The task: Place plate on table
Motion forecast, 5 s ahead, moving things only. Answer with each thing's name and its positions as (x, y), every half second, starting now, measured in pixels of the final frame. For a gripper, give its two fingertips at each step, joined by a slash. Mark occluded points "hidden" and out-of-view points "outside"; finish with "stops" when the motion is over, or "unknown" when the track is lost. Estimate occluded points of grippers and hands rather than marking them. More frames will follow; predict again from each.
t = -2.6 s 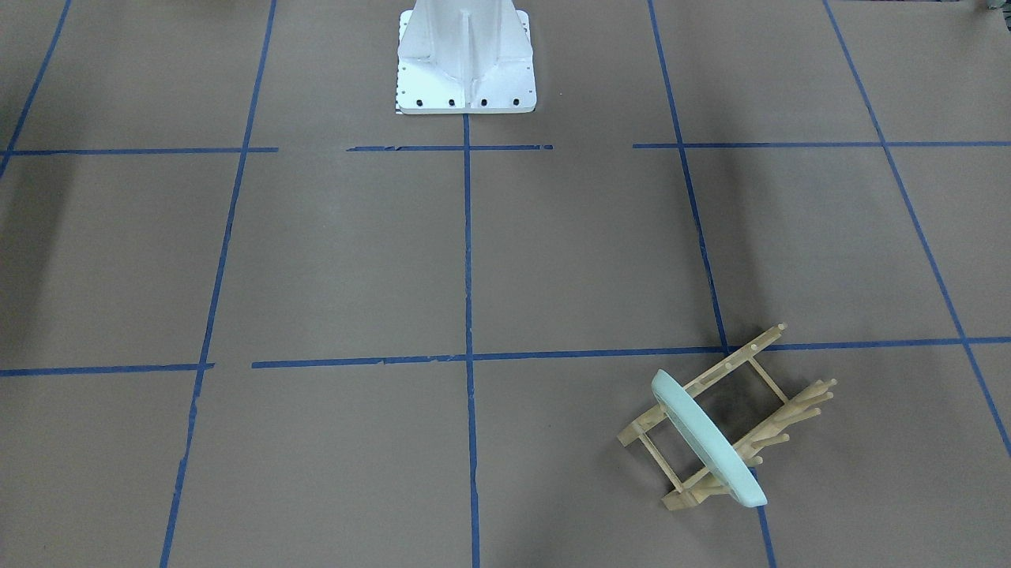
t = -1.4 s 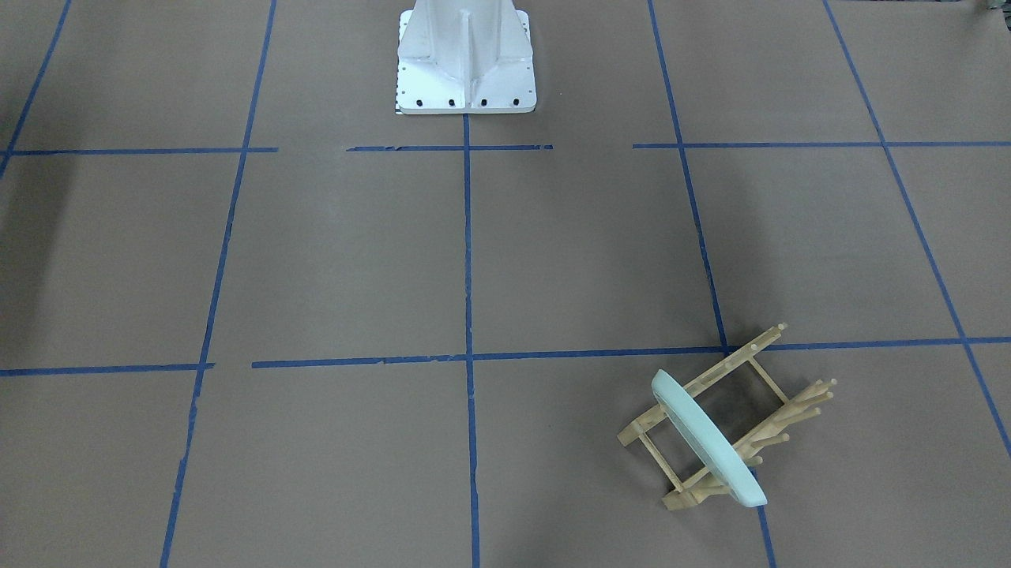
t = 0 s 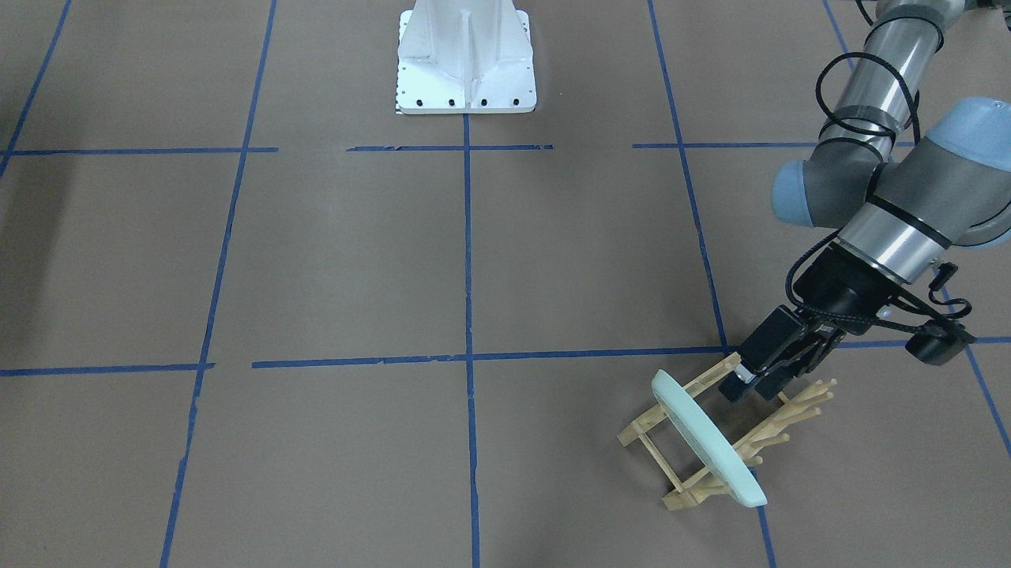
light blue plate: (709, 439) (709, 439) (709, 439) (709, 439) (712, 433) (715, 424) (747, 406) (785, 385) (768, 303) (717, 271) (659, 250)
wooden dish rack: (727, 420) (727, 420) (727, 420) (727, 420) (724, 412) (719, 403) stops
robot's left gripper: (763, 395)/(729, 395) (729, 398)/(698, 398) (705, 403)/(679, 403) (694, 407)/(681, 407) (687, 405)/(685, 405) (692, 401)/(691, 401) (740, 399)/(739, 399) (792, 366)/(791, 366) (756, 270)/(755, 270) (654, 212)/(653, 212) (569, 199)/(568, 199)

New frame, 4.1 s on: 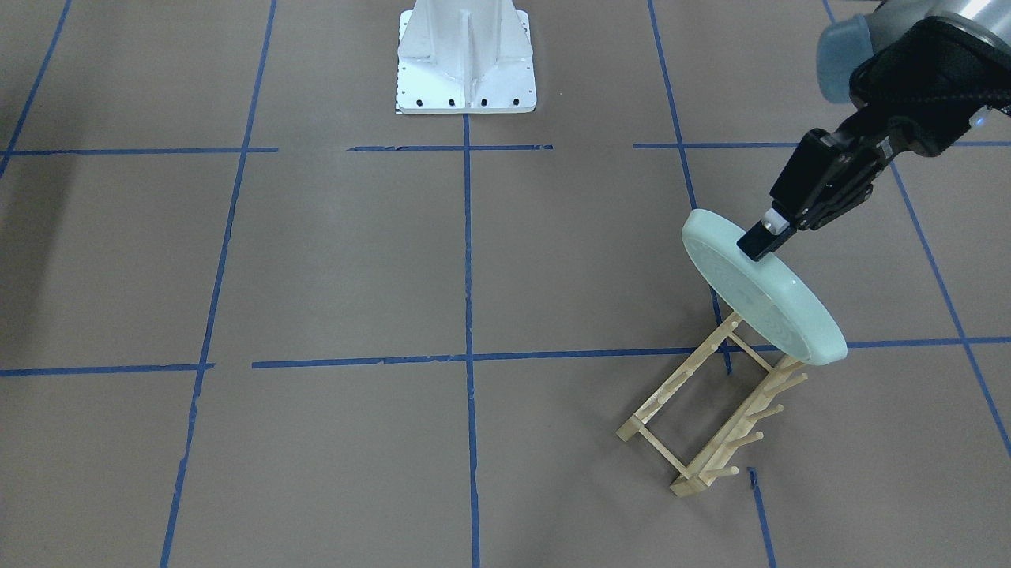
light blue plate: (765, 287) (707, 267) (649, 247) (603, 234) (591, 243) stops
robot's left gripper: (747, 255)/(746, 254) (629, 209)/(627, 208) (565, 200)/(563, 200) (546, 220)/(544, 220) (543, 223)/(530, 221) (544, 212)/(492, 201) (650, 219)/(582, 204) (938, 255)/(856, 239) outside outside outside

